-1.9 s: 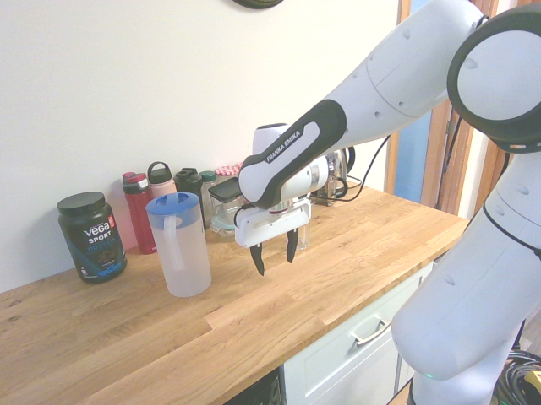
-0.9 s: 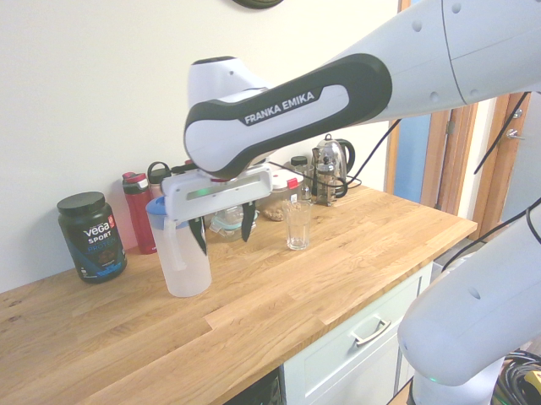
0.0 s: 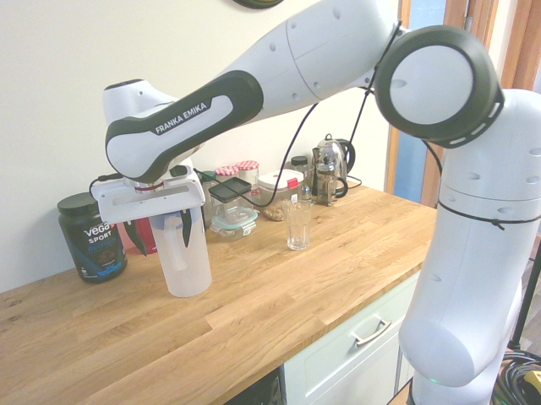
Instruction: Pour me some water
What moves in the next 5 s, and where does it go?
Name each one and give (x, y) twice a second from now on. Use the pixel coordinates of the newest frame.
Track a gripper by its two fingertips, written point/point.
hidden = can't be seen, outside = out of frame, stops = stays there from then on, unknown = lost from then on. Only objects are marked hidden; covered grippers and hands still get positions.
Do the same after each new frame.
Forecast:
translucent pitcher with blue lid: (180, 244) (180, 242) (180, 241) (180, 240) (178, 237) (174, 234) (215, 197) (254, 170) (288, 170) (321, 170) (338, 172)
robot gripper: (146, 256)/(187, 247) (159, 250)/(196, 243) (158, 251)/(190, 246) (171, 251)/(189, 246) (176, 247)/(190, 240) (179, 242)/(191, 233) (227, 200)/(236, 195) (272, 167)/(278, 165) (305, 160)/(310, 158) (339, 153)/(341, 151) (355, 151)/(355, 149)

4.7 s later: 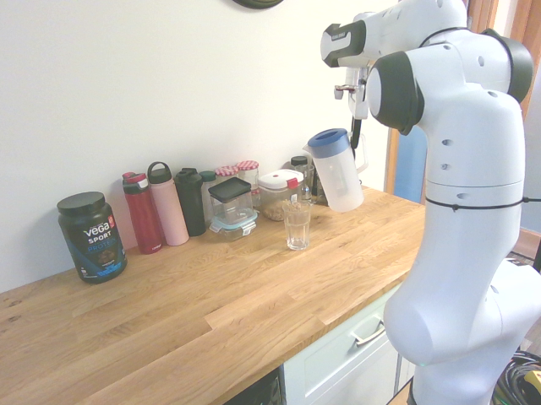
translucent pitcher with blue lid: (336, 170) (339, 174) (341, 178) (344, 184) (343, 189) (340, 193) (337, 194) (303, 180) (265, 164) (226, 157) (199, 179)
robot gripper: (354, 150)/(356, 148) (355, 153)/(355, 150) (356, 155)/(354, 152) (357, 161)/(354, 157) (354, 167)/(351, 164) (349, 173)/(346, 169) (347, 174)/(344, 171) (317, 158)/(316, 155) (283, 140)/(285, 136) (246, 132)/(251, 128) (213, 161)/(220, 157)

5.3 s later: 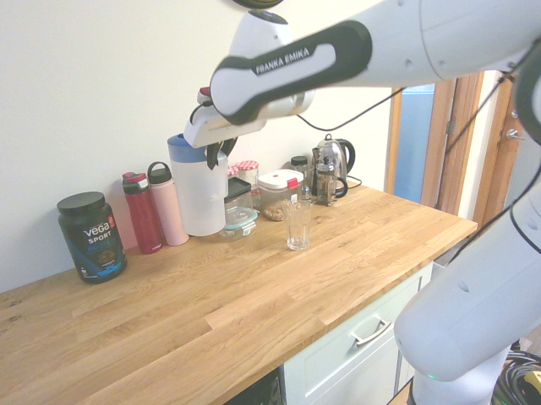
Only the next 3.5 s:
translucent pitcher with blue lid: (200, 184) (222, 217) (201, 229) (184, 237) (183, 241) (184, 246) stops
robot gripper: (211, 170)/(218, 165) (231, 208)/(239, 202) (208, 217)/(216, 211) (191, 225)/(201, 220) (189, 231)/(198, 225) (183, 232)/(203, 223) (184, 237)/(219, 223) (203, 242)/(236, 227)

